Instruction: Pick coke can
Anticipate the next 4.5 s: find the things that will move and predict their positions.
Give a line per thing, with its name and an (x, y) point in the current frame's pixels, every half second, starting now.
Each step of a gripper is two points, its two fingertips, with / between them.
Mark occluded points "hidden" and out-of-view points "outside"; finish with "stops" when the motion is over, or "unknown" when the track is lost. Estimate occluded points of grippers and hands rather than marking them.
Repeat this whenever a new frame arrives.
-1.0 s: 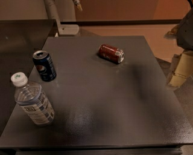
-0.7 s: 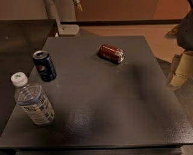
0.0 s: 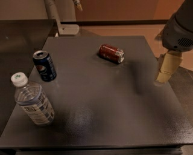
robot gripper: (158, 84)/(156, 39) (146, 74)/(148, 37) (135, 68)/(140, 37) (124, 63)/(132, 38) (114, 59)/(125, 39) (107, 60)/(119, 42) (104, 62)/(117, 44) (105, 62)/(116, 47) (108, 61)/(115, 51) (108, 57)/(114, 47)

